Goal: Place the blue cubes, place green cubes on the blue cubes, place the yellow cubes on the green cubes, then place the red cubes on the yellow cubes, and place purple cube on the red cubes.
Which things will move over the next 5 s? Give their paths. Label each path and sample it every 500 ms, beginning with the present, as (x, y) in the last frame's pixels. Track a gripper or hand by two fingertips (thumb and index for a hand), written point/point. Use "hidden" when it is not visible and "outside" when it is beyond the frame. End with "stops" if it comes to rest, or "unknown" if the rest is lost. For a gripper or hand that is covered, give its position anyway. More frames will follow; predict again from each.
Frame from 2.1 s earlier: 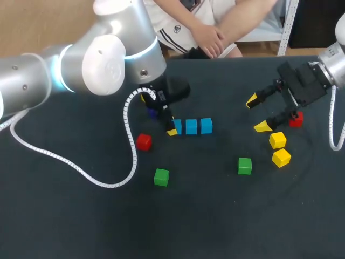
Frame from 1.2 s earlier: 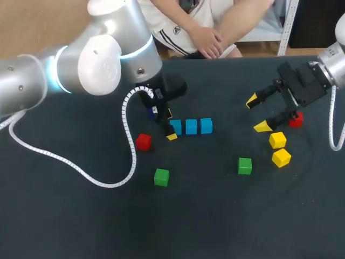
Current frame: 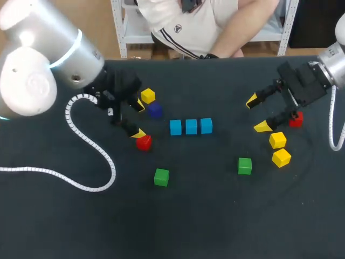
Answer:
hand on the left: outside outside outside outside outside outside outside (233, 49)/(231, 57) (222, 20)/(227, 29) outside outside
robot's left gripper: (141, 111)/(142, 135) (133, 107)/(133, 132) (131, 103)/(129, 127) (132, 101)/(130, 125) (133, 101)/(130, 125) (138, 96)/(135, 120) (137, 84)/(133, 107) (140, 80)/(134, 102) stops
robot's right gripper: (256, 129)/(248, 107) (256, 128)/(248, 107) (256, 128)/(248, 107) (256, 129)/(248, 107) (256, 129)/(248, 107) (256, 129)/(248, 107) (256, 128)/(248, 107) (256, 129)/(248, 107) (246, 152)/(236, 131) (268, 178)/(260, 155) (263, 182)/(255, 155)

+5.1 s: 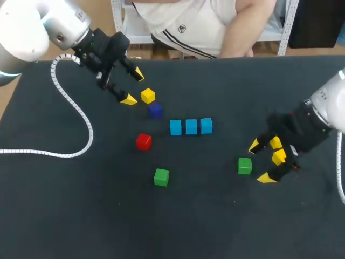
green cube: (245, 166) (245, 166) (245, 166) (243, 162) (241, 152) (235, 141) (225, 132) (223, 130) (221, 129) (214, 125) (206, 120)
robot's right gripper: (260, 180)/(253, 153) (253, 173)/(245, 149) (248, 175)/(242, 151) (244, 170)/(239, 153) (241, 160)/(239, 151) (237, 146)/(236, 137) (223, 137)/(221, 128) (223, 137)/(220, 127) (223, 137)/(220, 127) (211, 135)/(209, 126) (208, 124)/(207, 115)

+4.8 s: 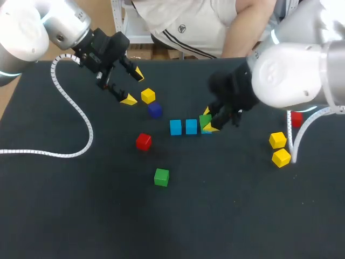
green cube: (206, 122) (206, 118) (203, 119) (202, 120) (201, 118) stops
robot's right gripper: (207, 129)/(205, 120) (206, 124)/(206, 116) (201, 125)/(200, 117) (202, 126)/(201, 118) (200, 123)/(199, 115) (199, 126)/(198, 118) (199, 122)/(199, 114) (200, 124)/(199, 116) (199, 124)/(199, 116) (199, 124)/(198, 116) (201, 128)/(199, 106)

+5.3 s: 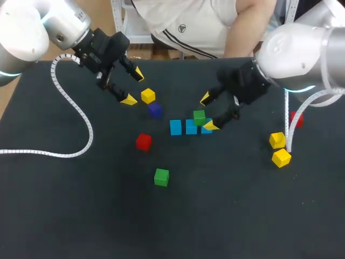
robot's left gripper: (141, 80)/(134, 102) (141, 80)/(134, 102) (141, 80)/(134, 102) (141, 80)/(134, 102) (141, 80)/(134, 102) (141, 80)/(134, 102) (141, 80)/(134, 102) (161, 95)/(154, 118) (146, 137)/(141, 161) (152, 156)/(147, 184) (156, 157)/(150, 185)
robot's right gripper: (206, 127)/(203, 104) (216, 127)/(213, 103) (222, 131)/(218, 107) (241, 133)/(235, 107) (249, 121)/(240, 97) (247, 111)/(241, 87) stops

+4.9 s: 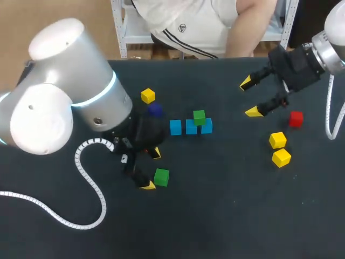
green cube: (162, 178) (162, 178) (162, 178) (164, 175) (165, 172) (166, 171) (166, 171) (166, 171) (166, 170) stops
robot's left gripper: (156, 158)/(151, 187) (158, 156)/(151, 183) (159, 158)/(153, 185) (160, 158)/(154, 185) (160, 163)/(157, 177) (164, 154)/(157, 181) (175, 155)/(160, 181) (174, 160)/(163, 177) (172, 164)/(167, 172) (166, 163)/(164, 171) (165, 159)/(166, 180)

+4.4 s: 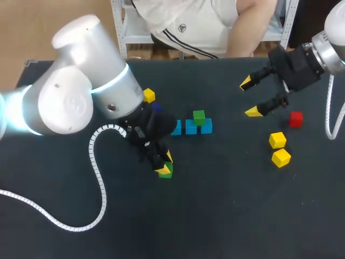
green cube: (165, 170) (164, 169) (162, 168) (162, 168) (162, 168) (163, 167) (162, 159) (161, 147) (164, 132) (168, 118) (169, 115)
robot's left gripper: (168, 164)/(166, 172) (166, 161)/(167, 178) (155, 156)/(156, 182) (156, 151)/(154, 177) (159, 151)/(157, 176) (161, 153)/(159, 174) (162, 156)/(161, 167) (158, 138)/(158, 147) (163, 117)/(163, 126) (166, 110)/(165, 119) (166, 110)/(165, 119)

